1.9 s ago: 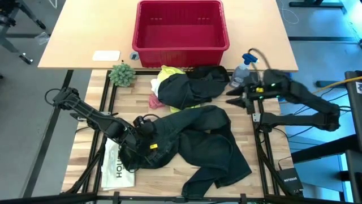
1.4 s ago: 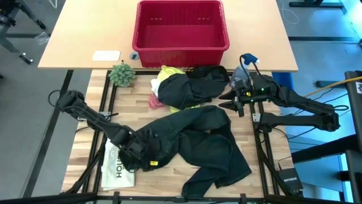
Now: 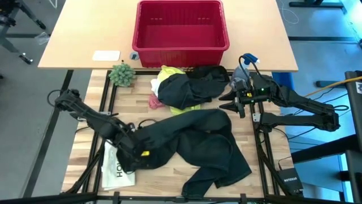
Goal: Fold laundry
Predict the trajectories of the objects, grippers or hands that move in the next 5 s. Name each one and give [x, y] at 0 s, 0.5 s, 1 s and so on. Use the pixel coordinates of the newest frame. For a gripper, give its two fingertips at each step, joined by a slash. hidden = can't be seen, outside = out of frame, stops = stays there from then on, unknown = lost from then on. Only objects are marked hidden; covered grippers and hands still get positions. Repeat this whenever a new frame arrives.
robot's left gripper: [142, 149]/[142, 149] [133, 171]/[134, 171] [124, 176]/[125, 177] [125, 174]/[125, 175] [125, 174]/[126, 176] [122, 177]/[123, 181] [124, 167]/[126, 171] [126, 160]/[127, 162] [127, 159]/[129, 161] stops
robot's right gripper: [219, 106]/[219, 100] [219, 107]/[219, 100] [221, 110]/[221, 104] [232, 126]/[233, 122] [231, 124]/[235, 121] [233, 127]/[236, 123] [231, 124]/[235, 122] [233, 129]/[237, 127] [227, 127]/[231, 126] [225, 136]/[230, 133] [225, 137]/[231, 135]

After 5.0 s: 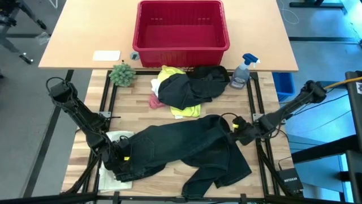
dark denim jeans: [187, 151] [187, 149] [188, 139] [189, 140] [189, 141] [189, 141] [189, 139] [195, 133] [193, 134] stops
robot's right gripper: [225, 137]/[231, 135] [222, 122]/[222, 122] [218, 116]/[218, 116] [224, 117]/[228, 114] [226, 124]/[232, 121] [232, 130]/[238, 129] [232, 129]/[232, 129] [240, 87]/[240, 87] [239, 94]/[240, 93] [246, 94]/[256, 92] [251, 97]/[262, 98]

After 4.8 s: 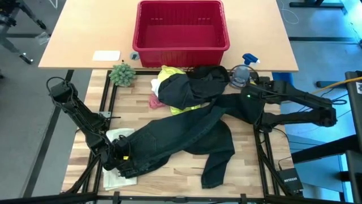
dark denim jeans: [192, 135] [192, 135] [192, 135] [192, 135] [191, 131] [188, 130] [180, 137] [180, 144] stops
white printed bag: [120, 159] [121, 158] [121, 157] [121, 157] [121, 157] [121, 157] [122, 155] [123, 153] stops
robot's right gripper: [249, 93]/[260, 94] [255, 95]/[265, 98] [258, 98]/[267, 100] [256, 103]/[256, 103] [245, 75]/[245, 75] [216, 61]/[216, 61] [166, 110]/[166, 110] [160, 133]/[160, 133] [146, 136]/[144, 134] [152, 141]/[144, 136] [154, 134]/[154, 125]

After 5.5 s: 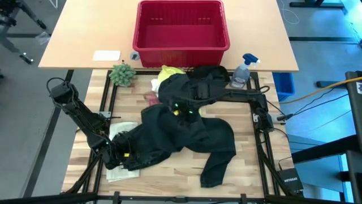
dark denim jeans: [180, 141] [180, 141] [180, 141] [181, 141] [183, 132] [182, 128] [179, 132] [178, 134] stops
white printed bag: [123, 152] [123, 152] [123, 152] [123, 152] [123, 152] [123, 152] [119, 156] [116, 159] stops
robot's left gripper: [133, 147]/[134, 149] [133, 148]/[134, 149] [132, 148]/[134, 150] [132, 149]/[133, 150] [132, 149]/[133, 150] [132, 149]/[133, 150] [126, 154]/[128, 156] [122, 157]/[122, 157] stops
robot's right gripper: [181, 126]/[184, 115] [203, 123]/[210, 113] [225, 135]/[234, 131] [224, 138]/[232, 138] [230, 124]/[230, 124] [226, 96]/[227, 96] [224, 107]/[231, 104] [237, 119]/[245, 116] [238, 121]/[246, 119] [237, 122]/[245, 119] [234, 124]/[235, 124]

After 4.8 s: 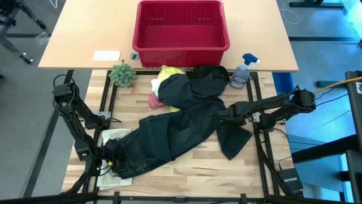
dark denim jeans: [177, 134] [176, 133] [178, 129] [182, 127] stops
robot's right gripper: [233, 127]/[238, 125] [235, 107]/[235, 107] [252, 87]/[252, 87] [255, 84]/[256, 84] [249, 84]/[256, 83] [199, 93]/[203, 91] [173, 113]/[176, 111] [168, 119]/[170, 117] [167, 123]/[170, 121] [163, 116]/[166, 112] [169, 122]/[172, 119]

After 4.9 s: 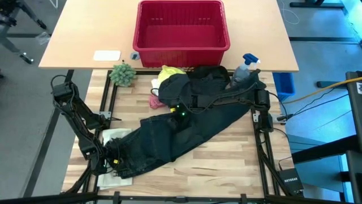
dark denim jeans: [183, 126] [183, 127] [183, 127] [183, 127] [183, 127] [183, 127] [183, 127] [183, 127] [184, 126] [186, 123] [190, 120]
robot's right gripper: [169, 122]/[172, 119] [166, 126]/[169, 123] [161, 129]/[161, 128] [158, 126]/[158, 126] [167, 123]/[168, 121] [161, 126]/[166, 122] [159, 123]/[164, 120] [159, 125]/[160, 124] [169, 115]/[169, 115] [210, 80]/[211, 79] [241, 58]/[241, 58]

